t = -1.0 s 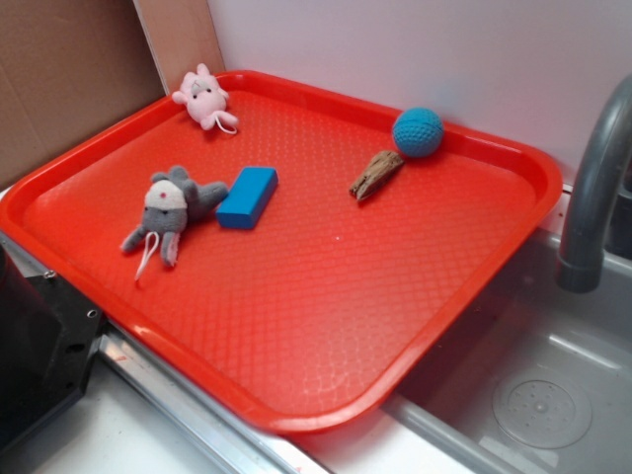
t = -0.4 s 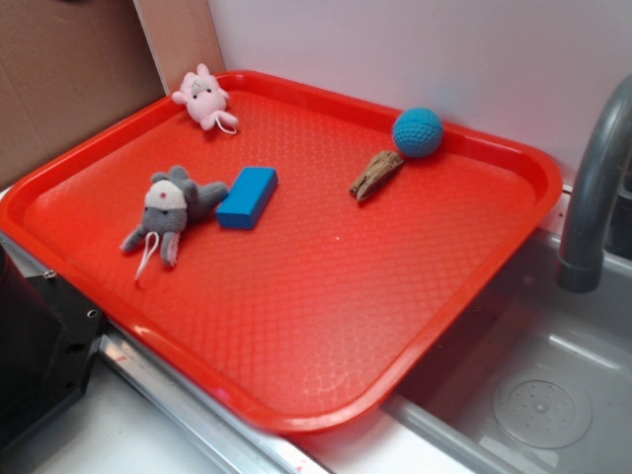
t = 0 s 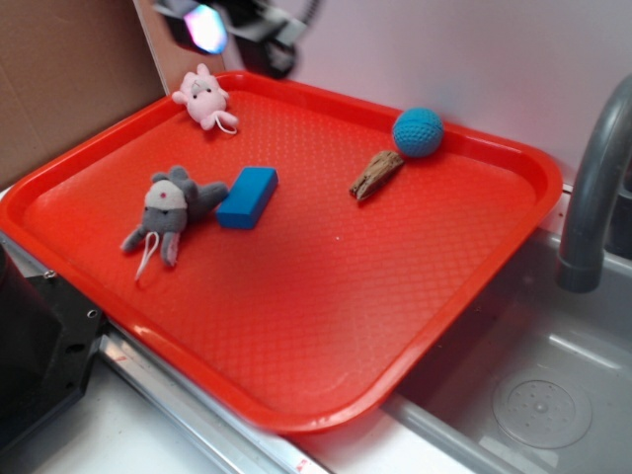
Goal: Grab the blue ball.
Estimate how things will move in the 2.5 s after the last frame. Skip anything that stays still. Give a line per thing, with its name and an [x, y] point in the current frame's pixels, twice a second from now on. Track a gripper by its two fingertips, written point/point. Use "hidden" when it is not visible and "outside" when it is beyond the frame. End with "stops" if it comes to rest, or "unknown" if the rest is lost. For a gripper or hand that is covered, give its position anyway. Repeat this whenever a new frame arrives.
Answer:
blue crocheted ball: [418, 132] [424, 137] [428, 144] [424, 147] hidden hidden
robot's right gripper: [223, 36]/[282, 50] [374, 79]/[427, 94] [413, 129]/[466, 147] [406, 134]/[440, 147] [282, 27]/[309, 33] outside

